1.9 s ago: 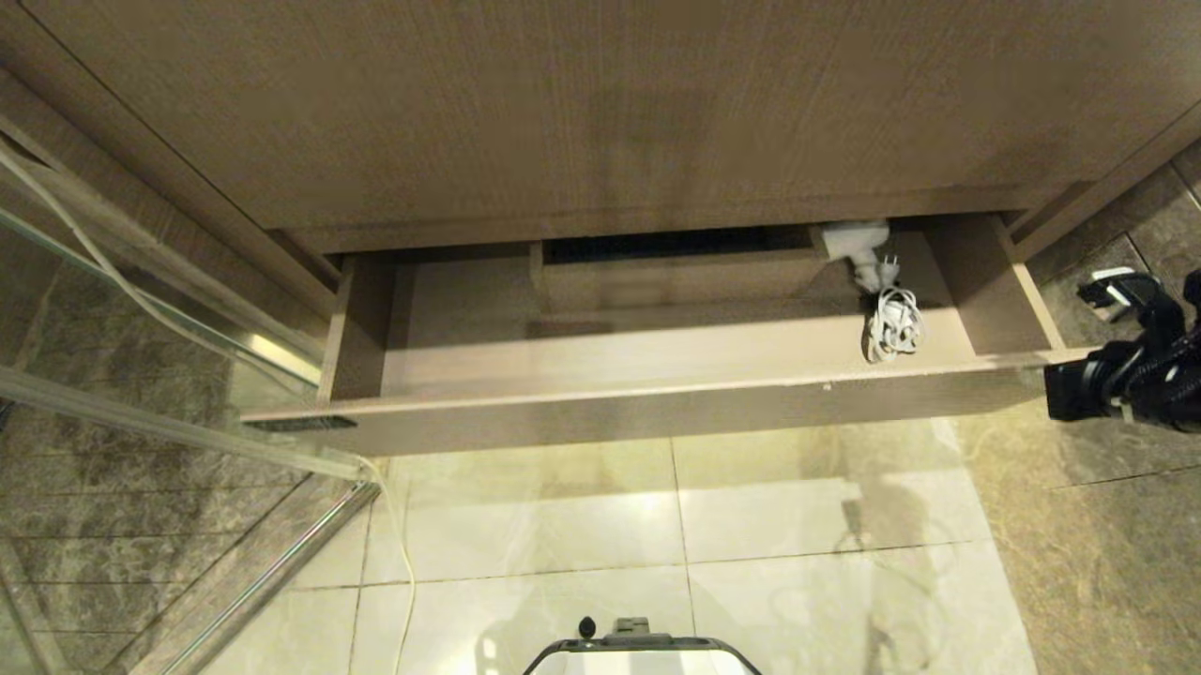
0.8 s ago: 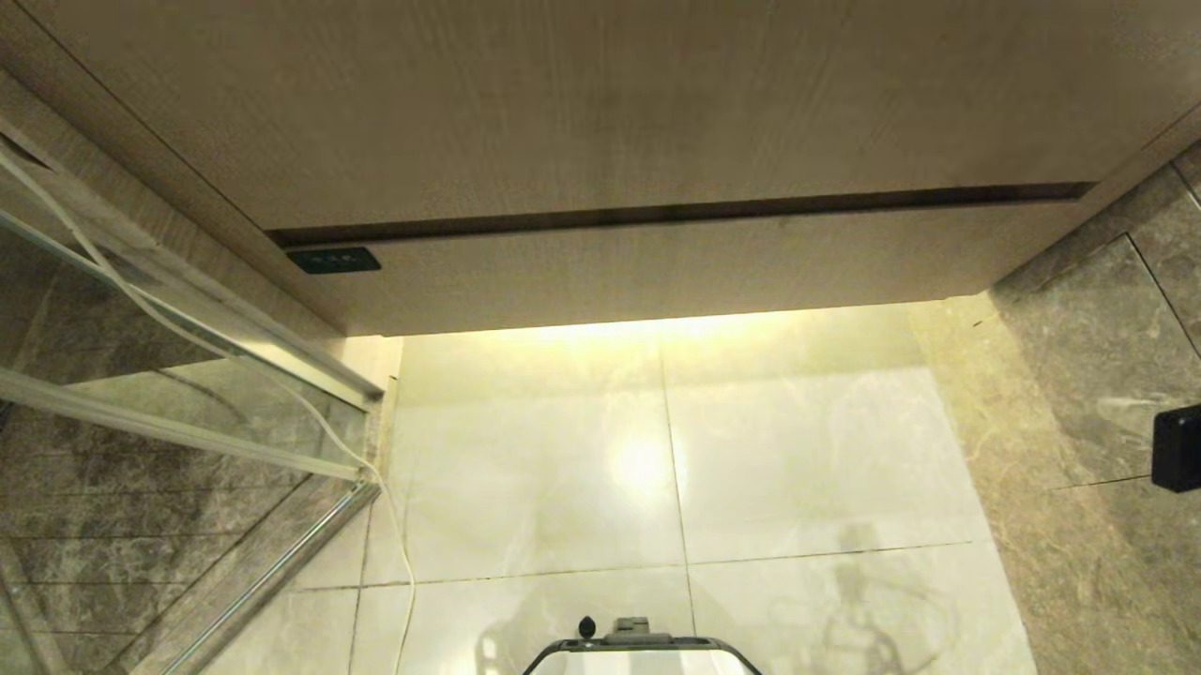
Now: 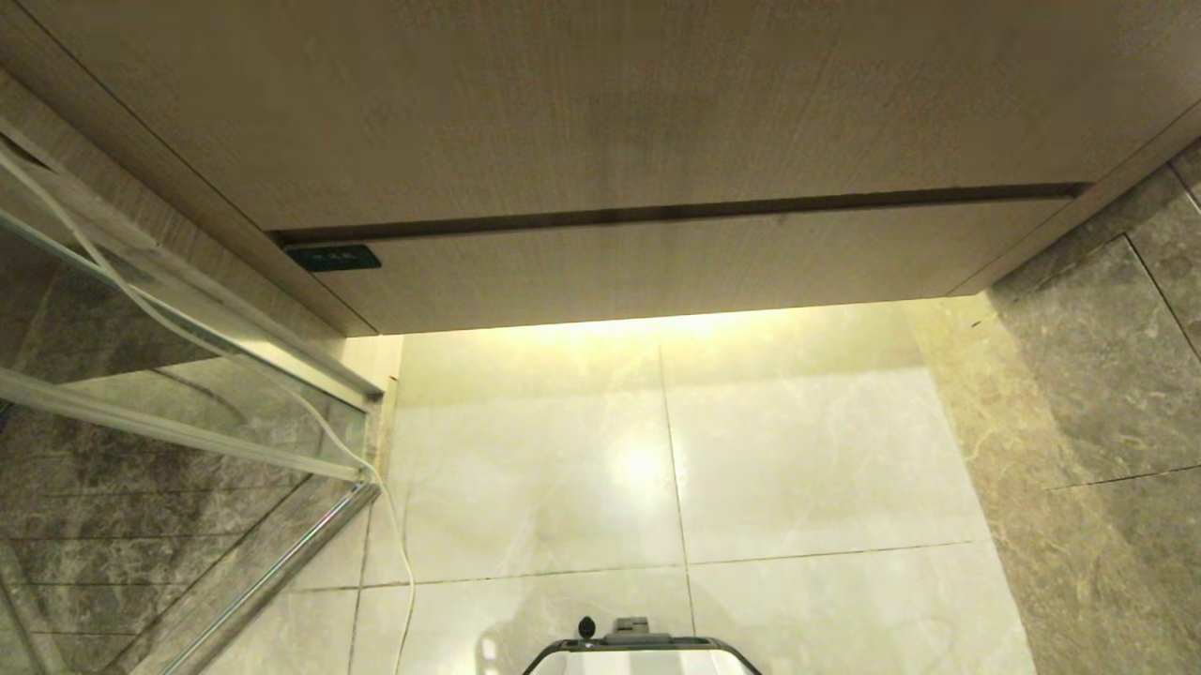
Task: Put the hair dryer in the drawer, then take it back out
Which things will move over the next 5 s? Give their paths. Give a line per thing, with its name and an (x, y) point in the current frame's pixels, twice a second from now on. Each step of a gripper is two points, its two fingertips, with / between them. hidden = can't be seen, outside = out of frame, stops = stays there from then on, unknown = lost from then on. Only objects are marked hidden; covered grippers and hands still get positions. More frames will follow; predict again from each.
robot's right gripper: outside outside outside outside outside (934, 278)/(936, 277) (830, 330)/(839, 319) (845, 350)/(870, 306) (825, 341)/(843, 271) (814, 295)/(838, 218) (805, 284)/(830, 208)

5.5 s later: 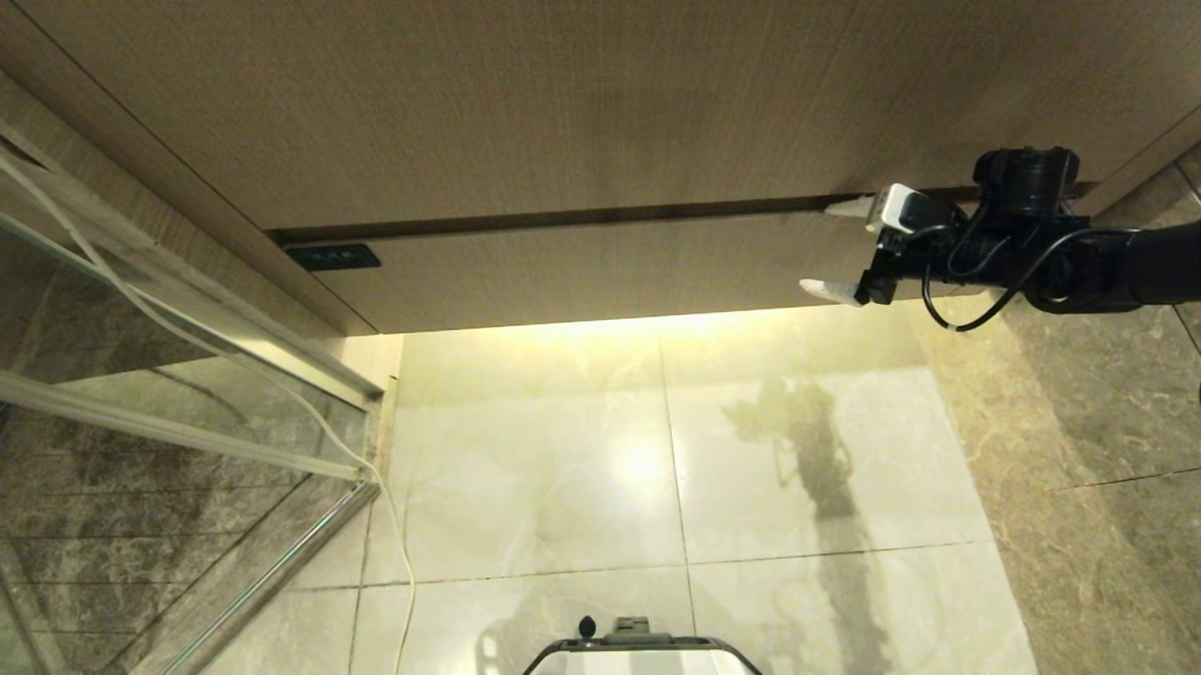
robot's right gripper: (802, 283)/(829, 209) (799, 273)/(828, 199) (799, 292)/(829, 224) (808, 323)/(846, 275) (839, 314)/(878, 258) (845, 315)/(870, 231) (829, 305)/(855, 225) (818, 288)/(847, 213) (815, 274)/(846, 201) (812, 272)/(844, 199) (810, 280)/(845, 215)

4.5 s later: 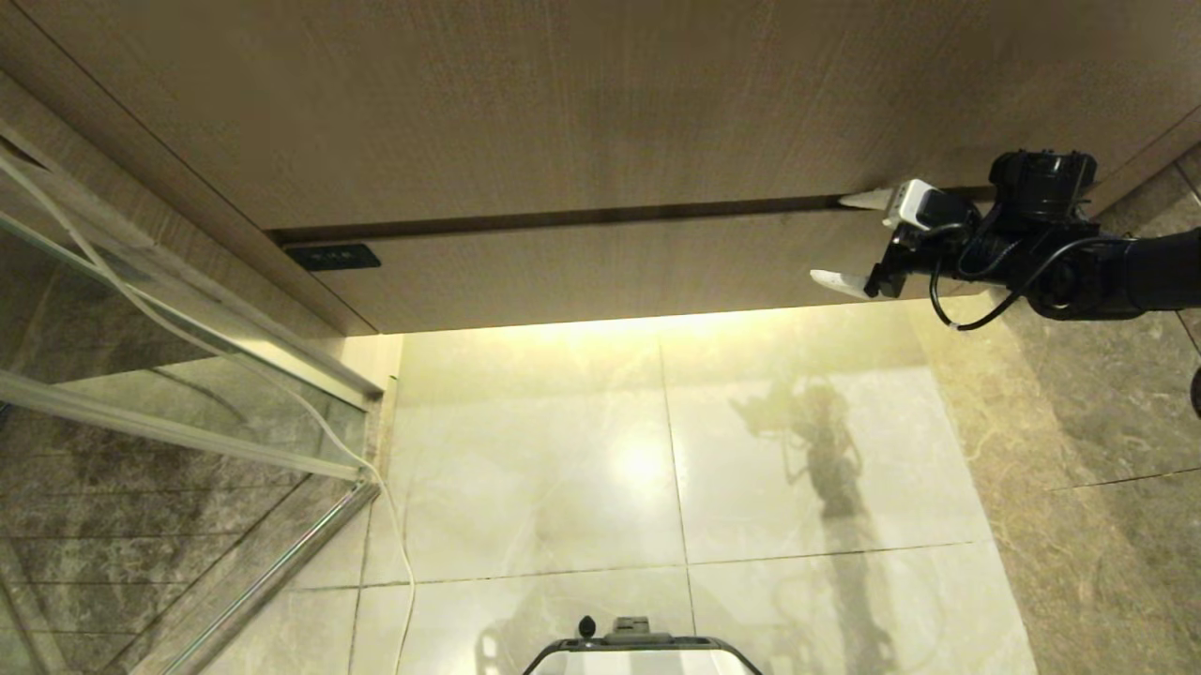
wide wooden drawer: (679, 263) (679, 263) (679, 267) (679, 271) (679, 279) (679, 310) (684, 337) (692, 378) (696, 395) stops
white hair dryer with cord: hidden hidden hidden hidden hidden hidden (878, 282) (897, 347) (907, 376) stops
robot's right gripper: (812, 272)/(844, 198) (810, 279)/(845, 213) (808, 299)/(844, 242) (809, 292)/(851, 242) (808, 303)/(855, 260) (809, 327)/(854, 284) (896, 444)/(942, 397) (1018, 446)/(1071, 400) (1112, 421)/(1115, 419) (1093, 392)/(1095, 391) (998, 338)/(1003, 336)

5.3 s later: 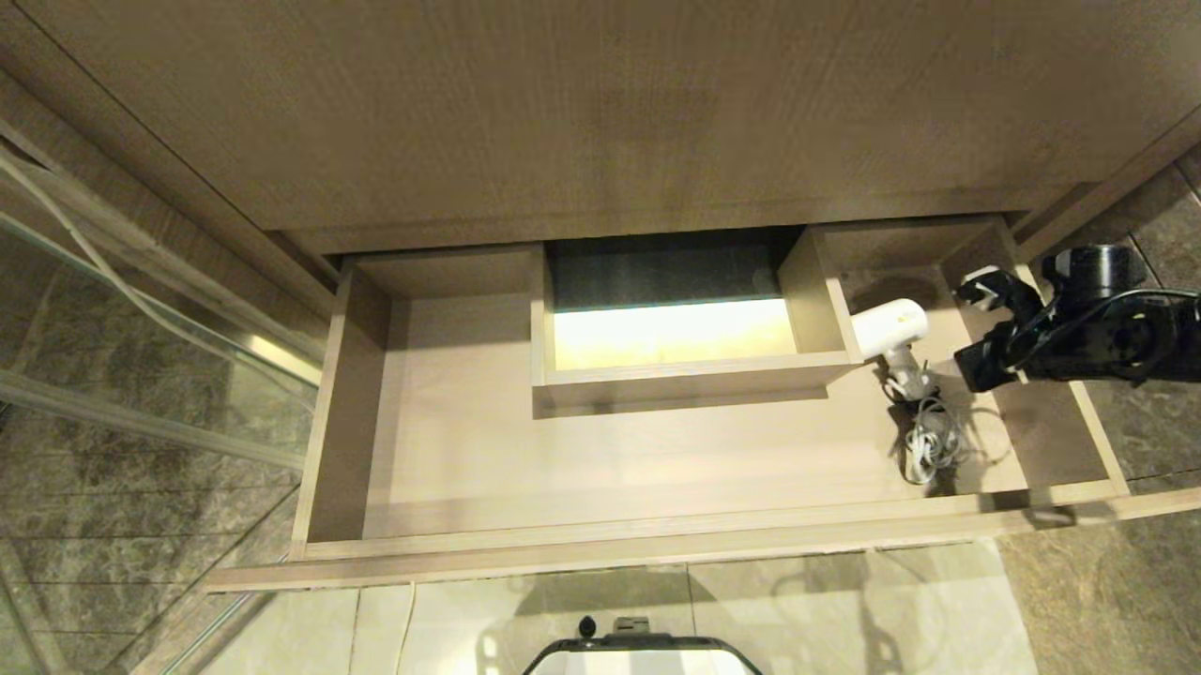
wide wooden drawer: (696, 398) (696, 398) (696, 398) (696, 398) (696, 398) (696, 398) (694, 402) (686, 417) (680, 430) (677, 438) (676, 454)
white hair dryer with cord: (908, 379) (908, 379) (910, 379) (926, 372) (986, 328) (1110, 280) (1199, 323) hidden hidden hidden hidden
robot's right gripper: (936, 366)/(968, 352) (885, 370)/(930, 346) (874, 370)/(919, 347) (895, 362)/(915, 353) (961, 320)/(985, 310) (1082, 264)/(1119, 250) outside outside outside outside outside

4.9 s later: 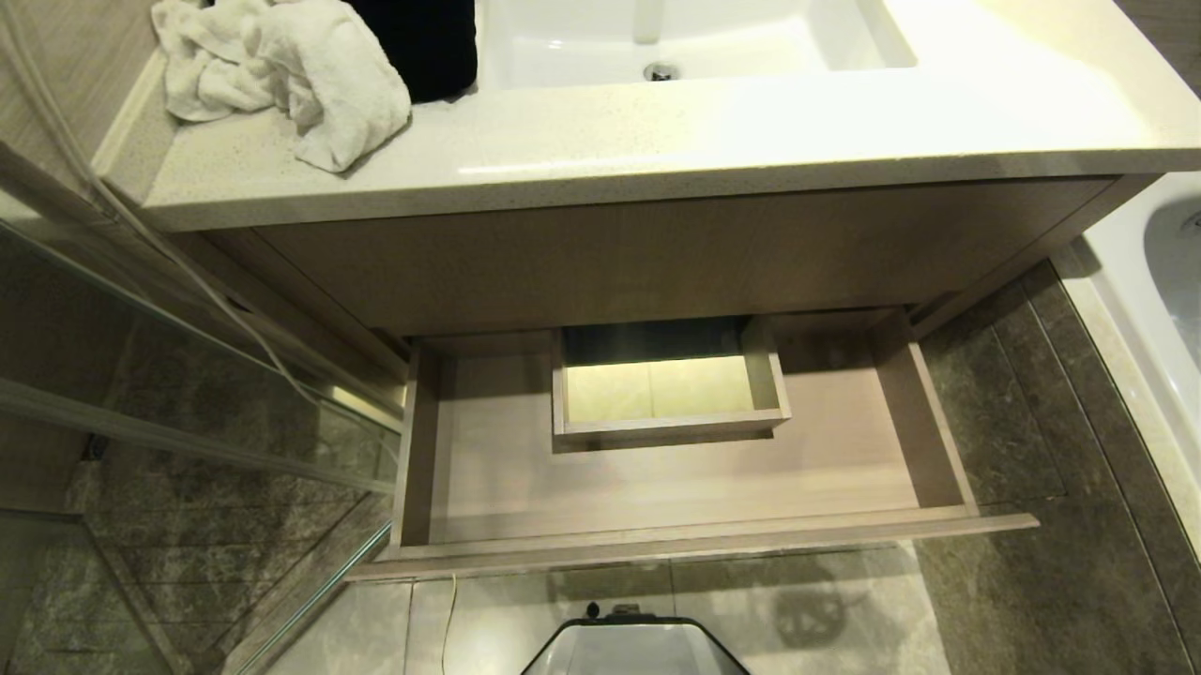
wide wooden drawer: (676, 443) (679, 485) (685, 525) (685, 536) (685, 536) (685, 536) (685, 536) (683, 518) (680, 499) (678, 472) (679, 453)
white hair dryer with cord: hidden hidden hidden hidden (1171, 90) (1150, 117) (1130, 144) (1117, 125) (1105, 106) (1087, 72) (1099, 31)
robot's right gripper: outside outside outside outside (1183, 97)/outside (1111, 158)/(1181, 112) (1195, 89)/outside outside outside outside outside

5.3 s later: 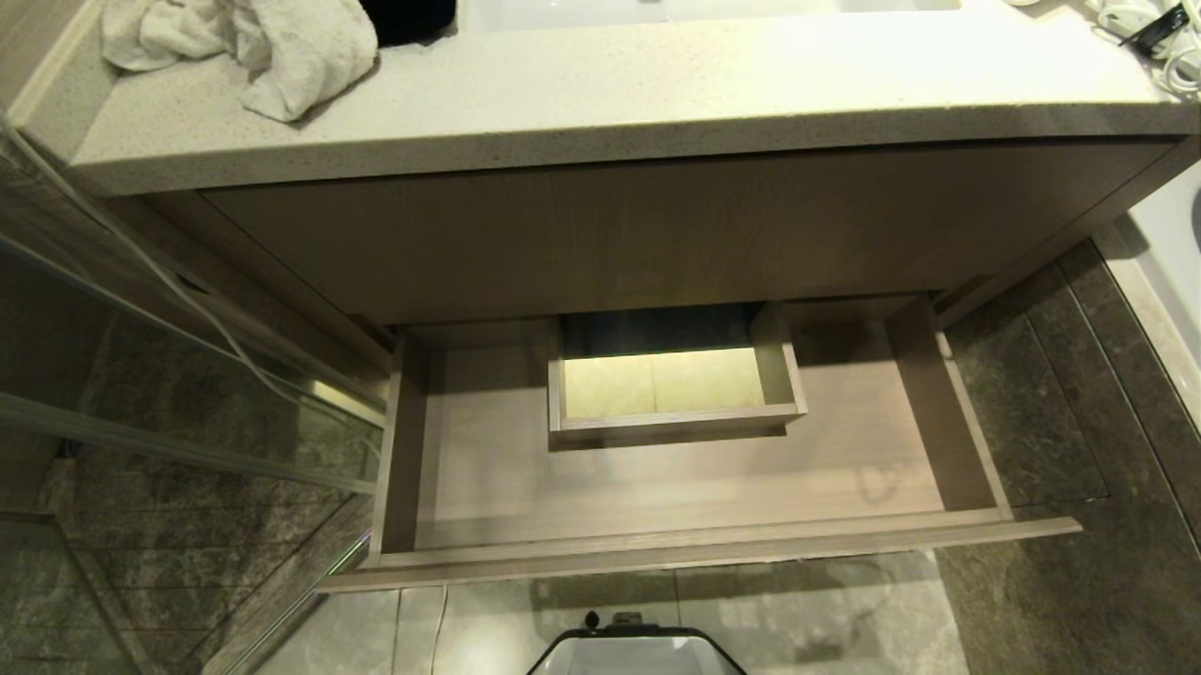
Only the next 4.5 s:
wide wooden drawer: (679, 441) (688, 429) (697, 418) (704, 408) (707, 407) (704, 395) (701, 382) (696, 339) (691, 263) (691, 261)
robot's right gripper: outside outside outside outside outside outside (1125, 558)/(1127, 557) (1062, 359)/(1065, 359) (1056, 292)/(1059, 291) (1159, 334)/(1162, 333)

